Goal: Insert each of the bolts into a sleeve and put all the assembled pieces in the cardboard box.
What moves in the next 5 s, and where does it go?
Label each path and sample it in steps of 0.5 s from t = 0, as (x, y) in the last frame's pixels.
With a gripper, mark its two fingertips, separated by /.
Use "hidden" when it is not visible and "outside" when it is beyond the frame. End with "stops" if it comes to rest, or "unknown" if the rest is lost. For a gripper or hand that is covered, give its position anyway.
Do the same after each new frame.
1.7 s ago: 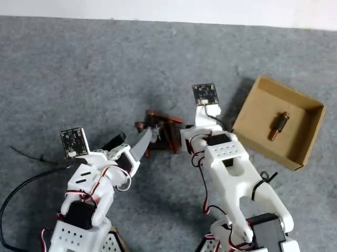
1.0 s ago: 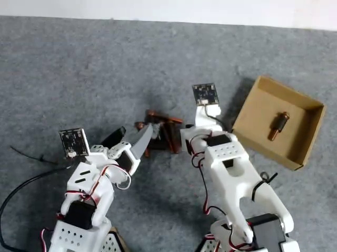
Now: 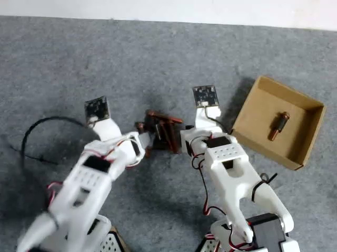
copper bolt: (143, 140) (143, 140) (143, 140) (143, 139) (143, 139) (142, 139) (139, 139) (131, 137) (123, 129) (116, 117) (116, 122)
black sleeve: (191, 133) (191, 133) (191, 133) (191, 133) (191, 133) (191, 133) (191, 133) (191, 132) (182, 136) (158, 147) (151, 150)
black sleeve: (150, 123) (150, 123) (150, 122) (151, 118) (151, 116) stops
left gripper: (127, 136)/(148, 133) (129, 136)/(149, 133) (131, 134)/(151, 131) (133, 130)/(152, 127) (134, 128)/(153, 125) (135, 129)/(150, 126) (134, 132)/(142, 130) (126, 129)/(134, 127) (116, 120)/(125, 117) (105, 106)/(114, 102) (105, 112)/(114, 107)
right gripper: (186, 135)/(196, 134) (186, 135)/(196, 134) (186, 135)/(196, 134) (186, 135)/(196, 134) (186, 135)/(196, 134) (186, 135)/(196, 134) (186, 135)/(196, 134) (186, 134)/(197, 133) (177, 138)/(187, 135) (153, 148)/(162, 142) (146, 151)/(155, 145)

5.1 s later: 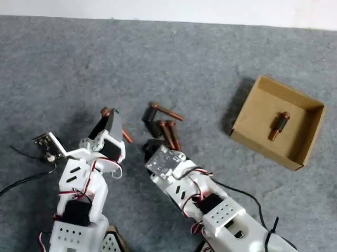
copper bolt: (117, 125) (123, 128) (131, 130) (131, 130) (131, 130) (129, 123) (127, 120) (127, 124) (127, 127) (132, 133) (145, 143)
black sleeve: (151, 151) (151, 149) (151, 149) (151, 149) (150, 144) (148, 145) (148, 145) (149, 144) (149, 144) (149, 144) (147, 145)
left gripper: (106, 115)/(114, 110) (112, 117)/(121, 111) (121, 119)/(129, 114) (121, 119)/(130, 114) (121, 119)/(130, 114) (118, 113)/(128, 107) (116, 112)/(125, 106) (114, 118)/(124, 111) (114, 122)/(124, 115) (119, 128)/(129, 121) (136, 137)/(145, 131)
right gripper: (145, 152)/(154, 145) (145, 149)/(154, 143) (145, 149)/(154, 142) (145, 149)/(154, 142) (144, 146)/(153, 139) (142, 147)/(152, 139) (142, 147)/(151, 139) (143, 146)/(152, 138) (143, 146)/(153, 138) (143, 147)/(153, 139) (142, 149)/(151, 140)

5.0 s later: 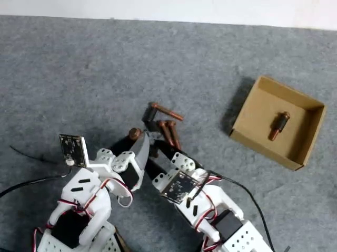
copper bolt: (145, 143) (152, 143) (172, 133) (237, 115) (269, 103) hidden hidden hidden (264, 116) stops
black sleeve: (147, 145) (152, 143) (171, 132) (237, 114) hidden hidden hidden hidden (266, 111) stops
copper bolt with black sleeve: (279, 126) (279, 126) (279, 126) (279, 126) hidden hidden hidden (271, 122) stops
left gripper: (136, 137)/(145, 131) (120, 130)/(142, 118) (112, 126)/(140, 110) (112, 117)/(123, 112) (112, 115)/(117, 113) (112, 115)/(117, 113) (112, 115)/(117, 113) (104, 114)/(109, 112) (87, 112)/(92, 111) (83, 113)/(87, 111) (83, 113)/(87, 111)
right gripper: (142, 149)/(151, 140) (146, 146)/(156, 138) (164, 134)/(175, 127) (229, 113)/(242, 112) (263, 104)/(275, 104) (258, 101)/(272, 100) (235, 100)/(254, 99) (195, 114)/(214, 109) (150, 135)/(166, 125) (148, 133)/(163, 124) (148, 133)/(163, 124)

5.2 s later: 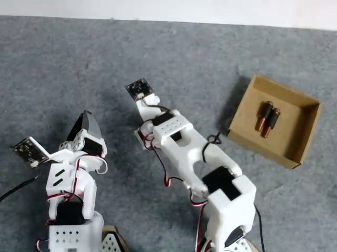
black sleeve: hidden hidden (166, 125) (181, 129) (202, 134) (208, 130) (215, 126) (220, 124) (219, 124) (219, 124) (216, 125)
left gripper: (83, 113)/(87, 111) (83, 113)/(87, 111) (83, 113)/(87, 111) (103, 118)/(107, 117) (131, 126)/(137, 126) (140, 128)/(148, 127) (150, 129)/(160, 128) (157, 131)/(168, 129) (155, 133)/(167, 131) (156, 132)/(166, 130) (156, 130)/(164, 128)
right gripper: (147, 133)/(162, 125) (149, 131)/(160, 125) (157, 128)/(166, 124) (176, 131)/(186, 128) (196, 136)/(207, 134) (202, 131)/(214, 130) (208, 127)/(220, 126) (213, 124)/(225, 122) (213, 125)/(225, 123) (213, 125)/(225, 123) (210, 126)/(223, 124)

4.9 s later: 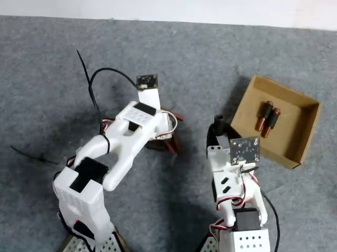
copper bolt: (166, 138) (159, 134) (152, 130) (147, 122) (148, 120) (159, 130) (158, 131) (157, 132) (161, 138) (165, 143) (172, 144)
black sleeve: (219, 124) (206, 128) (192, 132) (179, 142) (176, 146) (175, 149) (173, 149) (170, 150) (170, 150) (171, 149) (175, 148)
black sleeve: (156, 146) hidden hidden hidden (141, 150) hidden hidden hidden (141, 150) (141, 150) hidden
left gripper: (157, 131)/(165, 129) (151, 128)/(160, 126) (146, 125)/(155, 122) (141, 114)/(150, 112) (139, 113)/(149, 109) (151, 122)/(161, 119) (150, 123)/(160, 120) (149, 125)/(159, 122) (153, 131)/(163, 129) (157, 138)/(168, 135) (149, 138)/(170, 136)
right gripper: (213, 125)/(225, 123) (199, 129)/(211, 126) (185, 134)/(198, 130) (173, 144)/(185, 138) (170, 149)/(181, 142) (169, 150)/(180, 143) (167, 151)/(178, 143) (165, 151)/(175, 144) (165, 151)/(175, 144) (165, 151)/(175, 143) (169, 150)/(179, 141)

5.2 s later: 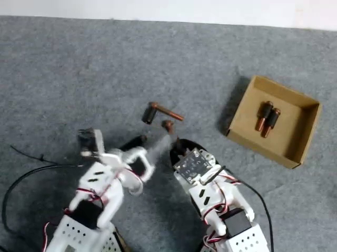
copper bolt: (176, 143) (217, 131) (250, 121) hidden hidden hidden hidden (245, 123) stops
black sleeve: (178, 146) (218, 132) (249, 121) hidden hidden hidden hidden (245, 119) stops
left gripper: (144, 138)/(171, 135) (126, 131)/(149, 122) (112, 126)/(131, 112) (111, 126)/(131, 113) (109, 126)/(128, 112) (97, 126)/(115, 110) (85, 126)/(101, 108) (76, 127)/(90, 107) stops
right gripper: (172, 149)/(182, 140) (211, 132)/(223, 129) (243, 119)/(255, 120) (242, 121)/(256, 122) (235, 124)/(252, 126) (201, 136)/(215, 132) (167, 149)/(178, 139) (139, 158)/(147, 144) (137, 156)/(145, 143) stops

